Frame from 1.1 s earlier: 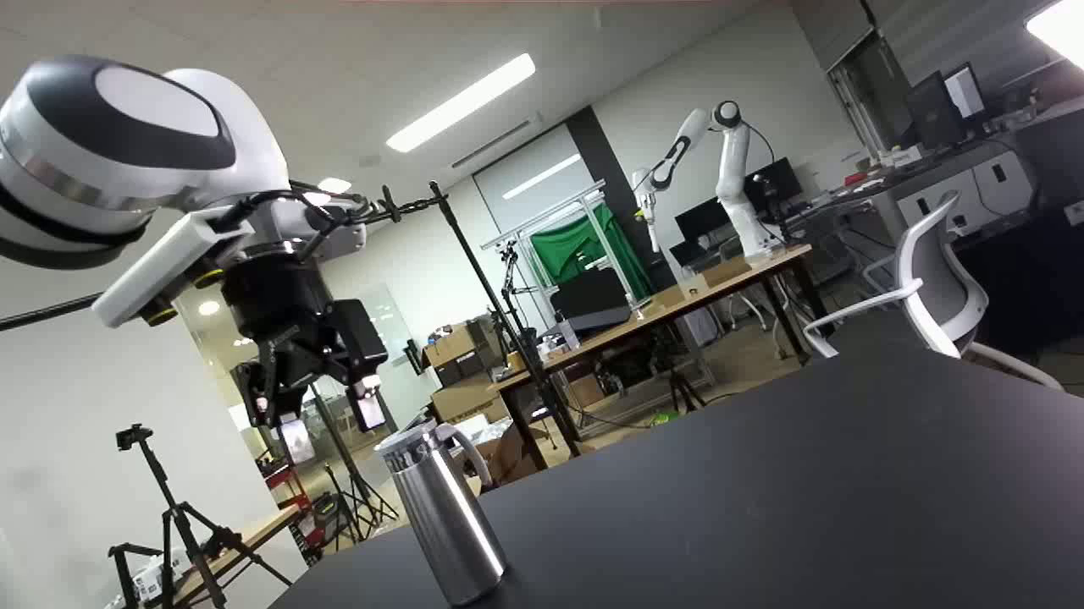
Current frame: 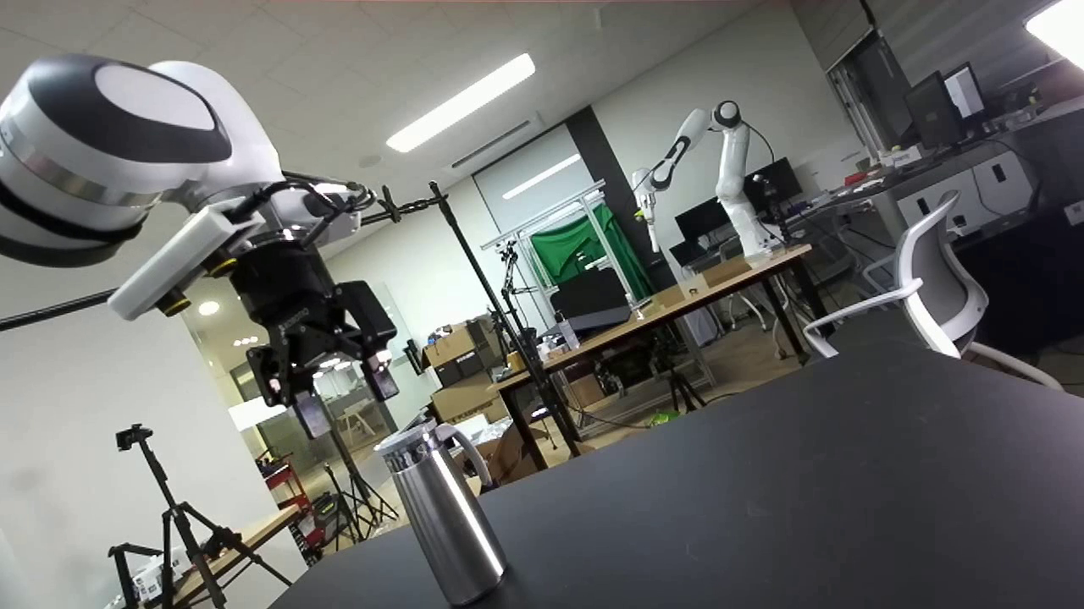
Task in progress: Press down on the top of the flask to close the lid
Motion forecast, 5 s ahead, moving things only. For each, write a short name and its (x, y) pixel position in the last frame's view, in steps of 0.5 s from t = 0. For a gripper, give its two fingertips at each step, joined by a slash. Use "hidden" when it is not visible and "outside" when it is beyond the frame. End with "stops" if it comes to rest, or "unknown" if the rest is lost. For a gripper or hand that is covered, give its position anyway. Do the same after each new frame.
black robot gripper: (320, 435)/(388, 398) (359, 383)/(394, 362) (395, 357)/(401, 354) (396, 364)/(403, 359) (396, 365)/(403, 360) (408, 382)/(415, 377) (413, 399)/(420, 394) (416, 416)/(423, 413) stops

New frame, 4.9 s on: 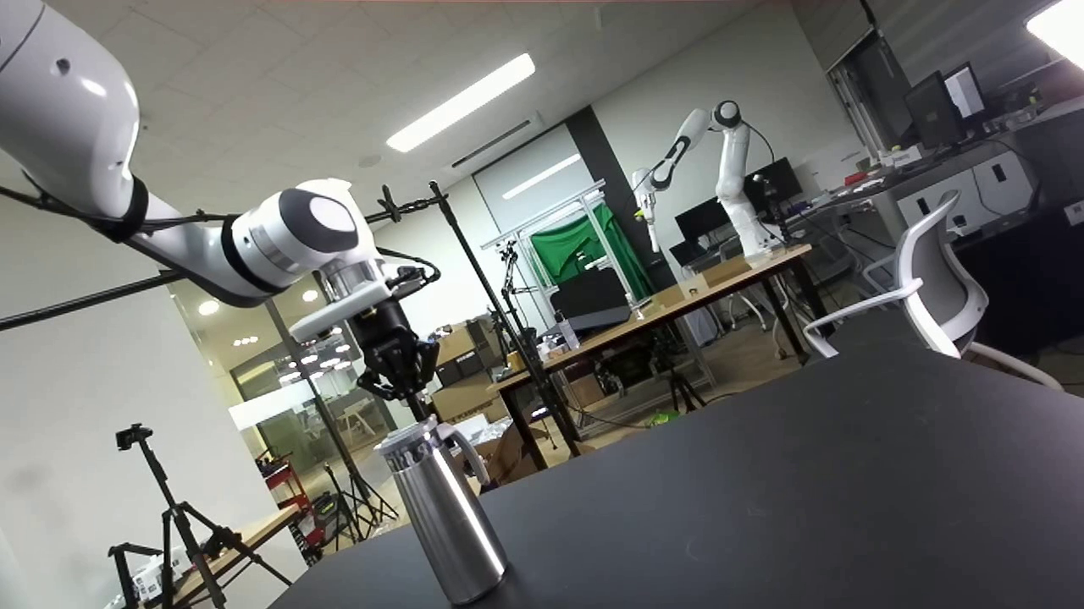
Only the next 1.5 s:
black robot gripper: (420, 423)/(427, 420) (393, 415)/(417, 403) (367, 408)/(407, 387) (349, 403)/(400, 376)

